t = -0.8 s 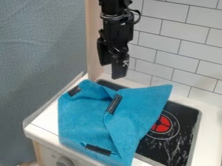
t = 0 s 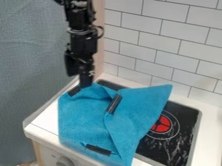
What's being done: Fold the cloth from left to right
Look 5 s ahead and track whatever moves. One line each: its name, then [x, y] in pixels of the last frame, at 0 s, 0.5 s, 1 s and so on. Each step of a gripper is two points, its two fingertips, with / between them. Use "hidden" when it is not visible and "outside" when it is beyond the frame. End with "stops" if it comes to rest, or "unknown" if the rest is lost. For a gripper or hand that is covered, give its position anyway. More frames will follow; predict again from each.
blue cloth with black tape: [110, 117] [110, 117] [110, 117] [110, 117] [110, 117] [110, 117] [110, 118] [114, 118] [116, 116] [121, 120] [126, 125]
black robot gripper: [86, 87]/[73, 75] [84, 88]/[72, 78] [82, 89]/[72, 80] [81, 90]/[72, 83] [81, 91]/[74, 85] [79, 90]/[75, 87] [79, 92]/[76, 90] [91, 91]/[88, 89] [103, 78]/[100, 77] [130, 94]/[127, 92] [156, 110]/[153, 108]

